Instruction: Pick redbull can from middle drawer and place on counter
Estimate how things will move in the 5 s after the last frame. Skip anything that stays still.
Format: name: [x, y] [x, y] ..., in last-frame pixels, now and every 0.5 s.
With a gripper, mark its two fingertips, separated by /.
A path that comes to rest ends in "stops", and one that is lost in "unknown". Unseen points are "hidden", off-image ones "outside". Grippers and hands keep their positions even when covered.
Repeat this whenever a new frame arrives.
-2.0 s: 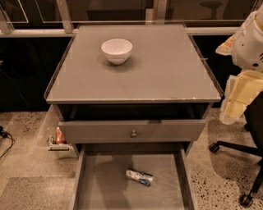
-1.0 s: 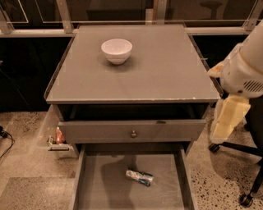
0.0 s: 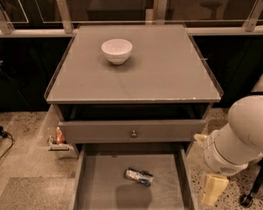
robot gripper: [194, 136]/[206, 204] [191, 141]/[199, 208] [183, 149]/[187, 208] [175, 157]/[172, 208] [166, 165]/[157, 208] [164, 165]/[154, 208] [159, 162]/[147, 206] [156, 161]/[142, 202] [152, 159]/[136, 197] [149, 161]/[134, 196] [145, 164]/[133, 192]

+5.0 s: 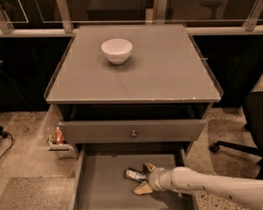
crushed redbull can: [139, 177] [138, 177] [138, 176] [144, 175] [153, 170] [162, 164] [167, 160] [166, 161] [169, 159] [177, 142] [185, 125]
robot gripper: [145, 164]/[133, 192] [143, 167]/[134, 187] [141, 170]/[136, 183] [147, 169]/[141, 182] [156, 164]/[150, 177] [165, 158]/[159, 171] [169, 153]/[163, 166] [168, 154]/[163, 168] [171, 151]/[166, 167] [179, 134]/[175, 150] [186, 117]/[182, 133]

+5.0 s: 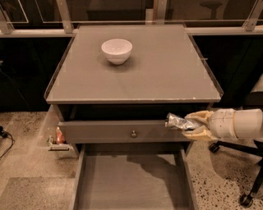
crushed redbull can: [185, 125] [185, 120] [187, 107] [187, 81] [182, 58] [177, 62] [171, 66] [165, 69] [165, 69] [163, 70] [158, 73]
robot gripper: [186, 117]/[182, 133] [187, 112]/[184, 130] [189, 98]/[187, 118] [190, 70]/[189, 92] [185, 48]/[185, 69] [180, 53]/[178, 72] [175, 59]/[171, 75] [169, 62]/[164, 78] [169, 62]/[164, 78] [171, 60]/[164, 80] [174, 55]/[162, 87]

